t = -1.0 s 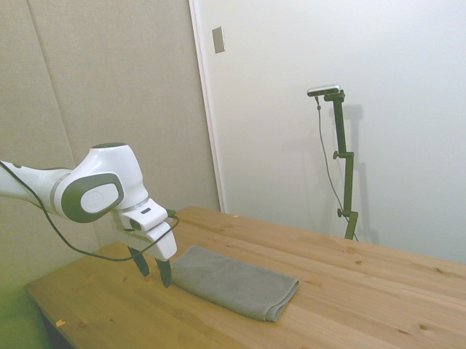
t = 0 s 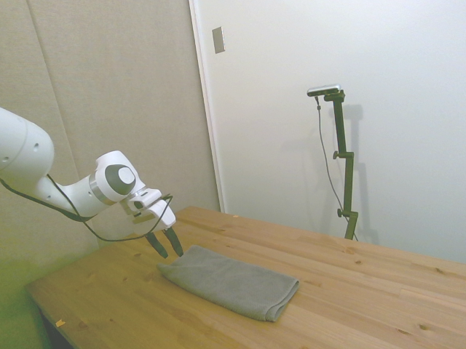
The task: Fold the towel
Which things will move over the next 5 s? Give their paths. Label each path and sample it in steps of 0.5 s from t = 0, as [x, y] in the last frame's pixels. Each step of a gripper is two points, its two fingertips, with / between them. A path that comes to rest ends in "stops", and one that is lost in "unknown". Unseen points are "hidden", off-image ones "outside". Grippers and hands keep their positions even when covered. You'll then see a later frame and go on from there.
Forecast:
gray towel: [231, 282] [231, 282] [231, 282] [231, 281] [231, 281] [231, 281] [231, 279] [232, 275] [239, 275] [246, 282] [251, 287]
gripper: [182, 254]/[167, 255] [179, 251]/[167, 255] [184, 255]/[173, 260] [194, 258]/[183, 262] [193, 260]/[184, 263] [189, 258]/[184, 260] [188, 255]/[187, 255] [197, 238]/[197, 238] [223, 234]/[223, 234] [249, 261]/[249, 261] [258, 267]/[258, 267]

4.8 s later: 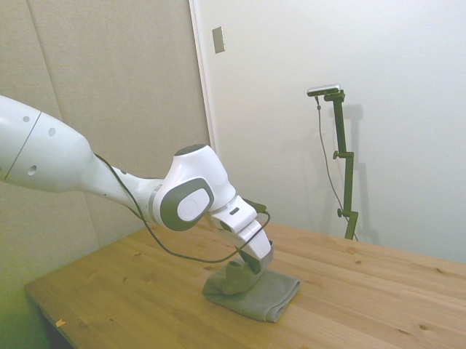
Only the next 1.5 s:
gripper: [257, 270]/[257, 270] [257, 265]/[257, 265] [264, 272]/[253, 265] [223, 273]/[206, 264]

